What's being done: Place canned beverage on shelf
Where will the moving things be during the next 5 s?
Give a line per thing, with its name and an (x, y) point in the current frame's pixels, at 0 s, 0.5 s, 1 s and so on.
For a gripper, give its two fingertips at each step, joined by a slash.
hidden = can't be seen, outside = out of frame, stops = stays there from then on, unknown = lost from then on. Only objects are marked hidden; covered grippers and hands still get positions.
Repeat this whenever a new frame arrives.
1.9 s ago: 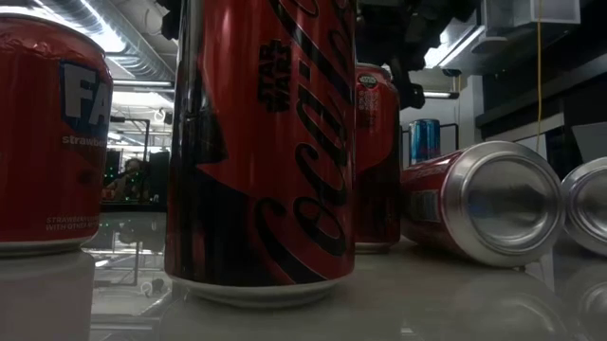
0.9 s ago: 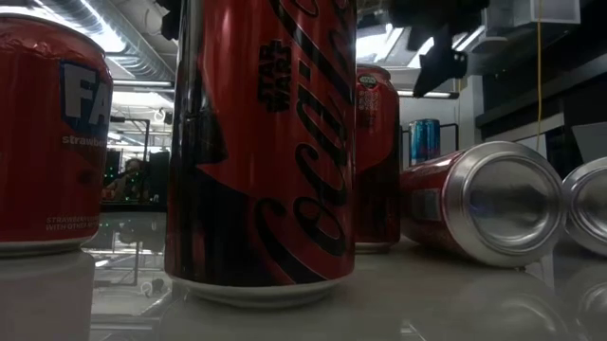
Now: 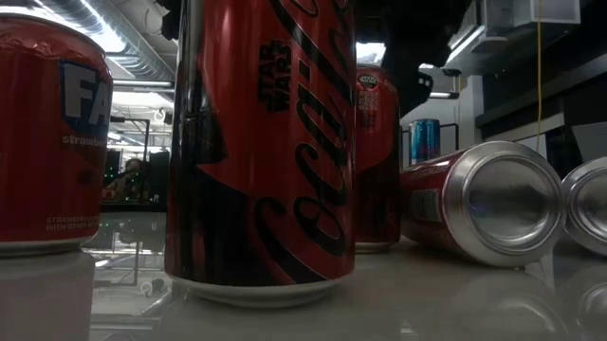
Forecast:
right gripper: (356, 114)/(391, 121) (343, 114)/(378, 121) (346, 113)/(382, 120) (349, 108)/(385, 115) (349, 100)/(381, 107) (360, 86)/(382, 93) (372, 74)/(383, 81) (378, 68)/(386, 74) stops

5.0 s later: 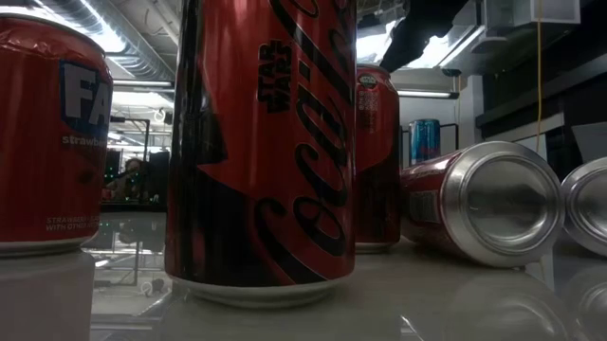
silver-white beverage can: hidden hidden hidden hidden hidden hidden (121, 129) (172, 145) hidden hidden hidden
left gripper: outside outside outside outside outside (50, 92)/(94, 91) (96, 120)/(136, 119) (150, 131)/(193, 133) (101, 88)/(131, 85) (72, 62)/(96, 57) (75, 65)/(100, 60)
right gripper: (378, 68)/(386, 74) (379, 68)/(387, 74) (387, 67)/(393, 71) (394, 62)/(399, 65) (396, 57)/(401, 61) (396, 57)/(401, 61) (393, 55)/(399, 59) (388, 50)/(394, 54) (388, 50)/(394, 54) (388, 55)/(394, 59) (388, 62)/(394, 65)

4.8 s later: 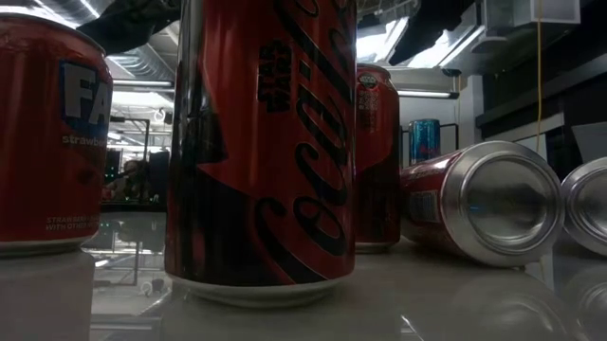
left gripper: (74, 63)/(99, 58) (78, 68)/(102, 63) (78, 68)/(102, 63) (78, 68)/(102, 63) (78, 68)/(102, 63) (78, 68)/(102, 63) (72, 64)/(97, 59) (42, 45)/(69, 41) (24, 33)/(52, 30) outside outside
right gripper: (388, 62)/(394, 65) (388, 62)/(394, 65) (388, 62)/(394, 65) (388, 62)/(394, 65) (388, 62)/(394, 65) (388, 62)/(394, 65) (385, 60)/(391, 64) (370, 51)/(376, 55) (344, 56)/(357, 62) (293, 75)/(321, 84) (248, 82)/(284, 90)

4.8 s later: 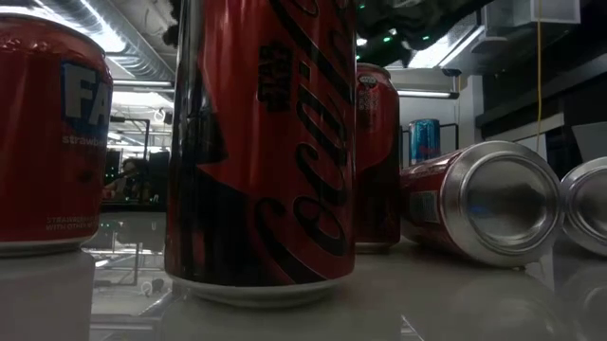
right gripper: (256, 81)/(289, 90) (237, 85)/(275, 90) (237, 85)/(275, 90) (237, 85)/(275, 90) (237, 85)/(275, 90) (231, 85)/(269, 90) (228, 85)/(266, 90) (228, 85)/(266, 90) (228, 85)/(266, 90) (231, 85)/(269, 90) (247, 88)/(285, 92)

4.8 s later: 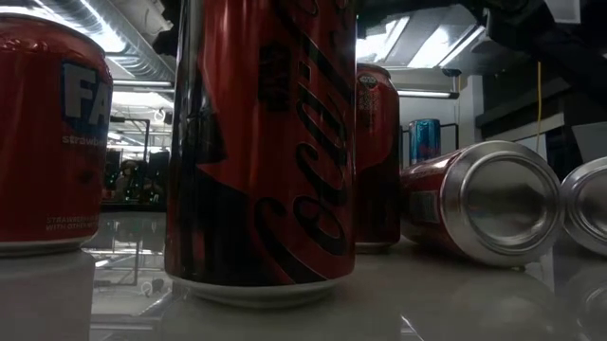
right gripper: (232, 85)/(270, 90) (264, 91)/(302, 96) (277, 95)/(315, 99) (280, 95)/(318, 99) (279, 95)/(317, 99) (277, 95)/(315, 99) (275, 95)/(313, 99) (275, 95)/(313, 99) (275, 95)/(313, 99) (275, 95)/(313, 99) (287, 95)/(325, 100)

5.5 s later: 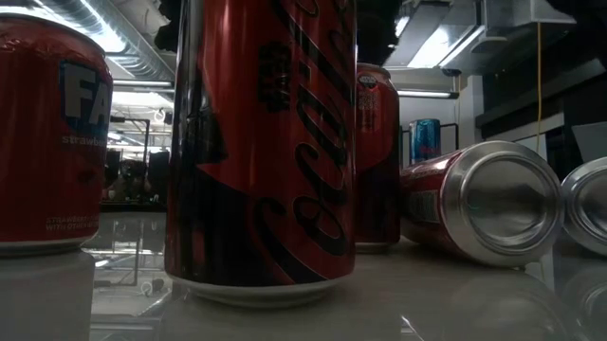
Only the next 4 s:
right gripper: (318, 95)/(356, 102) (342, 95)/(382, 105) (345, 91)/(384, 101) (342, 85)/(379, 92) (348, 77)/(384, 85) (370, 55)/(384, 69) (396, 27)/(400, 54) outside outside

